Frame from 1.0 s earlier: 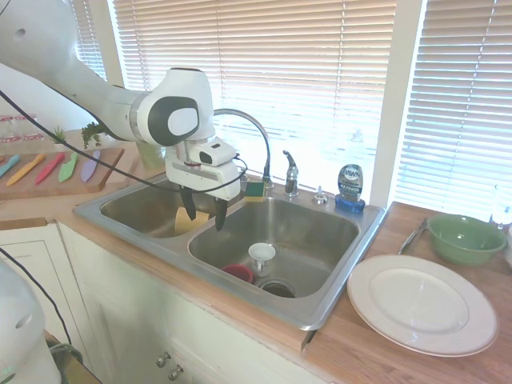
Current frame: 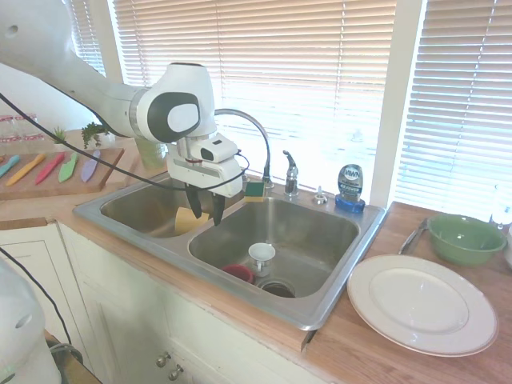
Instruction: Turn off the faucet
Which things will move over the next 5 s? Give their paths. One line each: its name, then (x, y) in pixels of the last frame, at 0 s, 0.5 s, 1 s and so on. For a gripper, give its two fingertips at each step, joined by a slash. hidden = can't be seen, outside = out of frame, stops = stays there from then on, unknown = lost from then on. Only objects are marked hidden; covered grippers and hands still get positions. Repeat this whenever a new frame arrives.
robot gripper: (198, 218)/(217, 225) (199, 214)/(208, 218) (220, 198)/(222, 198) (259, 163)/(262, 163) (288, 135)/(290, 134) (295, 142)/(297, 141) (293, 151)/(295, 150) (285, 158)/(288, 157) (278, 165)/(280, 165) (275, 173)/(278, 173) (259, 182)/(262, 182)

